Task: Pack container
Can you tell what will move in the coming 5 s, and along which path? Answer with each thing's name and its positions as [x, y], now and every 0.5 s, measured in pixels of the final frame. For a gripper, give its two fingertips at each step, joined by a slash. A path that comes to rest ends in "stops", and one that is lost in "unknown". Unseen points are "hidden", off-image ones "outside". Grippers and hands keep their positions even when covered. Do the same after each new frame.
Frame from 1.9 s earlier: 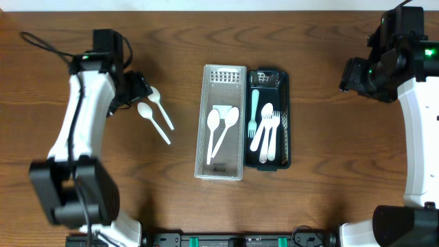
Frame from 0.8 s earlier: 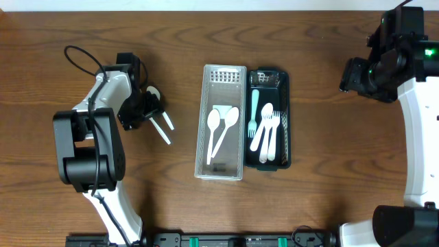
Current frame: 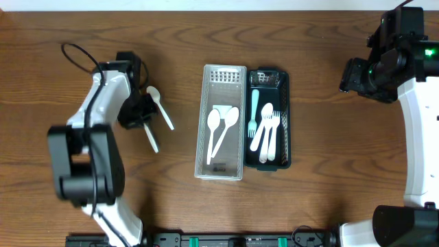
white plastic spoon: [147, 128] [176, 133] [204, 137] [233, 141] stops
white plastic spoon: [160, 108] [160, 108] [160, 108] [160, 108] [160, 108] [160, 108] [156, 109] [154, 111] [154, 112] hidden [219, 124]
robot's left gripper: [145, 123]/[146, 123] [204, 104]/[207, 104] [220, 122]/[223, 123] [161, 78]/[182, 78] [126, 91]/[146, 83] [144, 110]/[162, 104] [151, 111]/[157, 108] [153, 113]/[154, 113] [173, 92]/[174, 92] [226, 111]/[227, 111] [210, 117]/[231, 123]

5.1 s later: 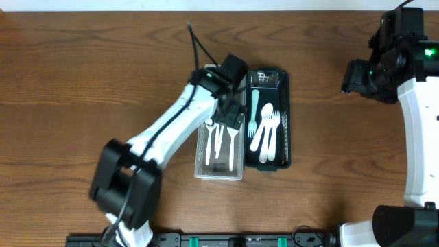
robot's left gripper: [206, 109]/[236, 120] [159, 48]/[197, 50] [120, 41]/[155, 42] [112, 57]/[151, 59] [109, 119]/[149, 120] [111, 136]/[151, 138] [118, 160]/[155, 162] [119, 169]/[155, 172] stops
robot's right gripper: [346, 84]/[372, 90] [334, 41]/[365, 44] [305, 21]/[341, 19] [331, 40]/[370, 41] [333, 116]/[373, 118] [322, 169]/[358, 170] [322, 178]/[358, 178] [335, 145]/[377, 147] [325, 137]/[364, 136] stops

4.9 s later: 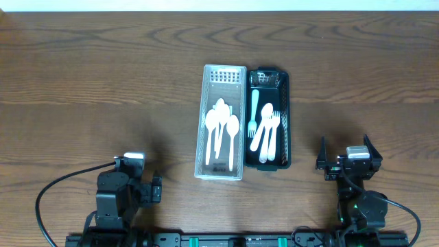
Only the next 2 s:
robot's left gripper: [119, 169]/[155, 172] [109, 139]/[150, 141] [116, 139]/[154, 140] stops

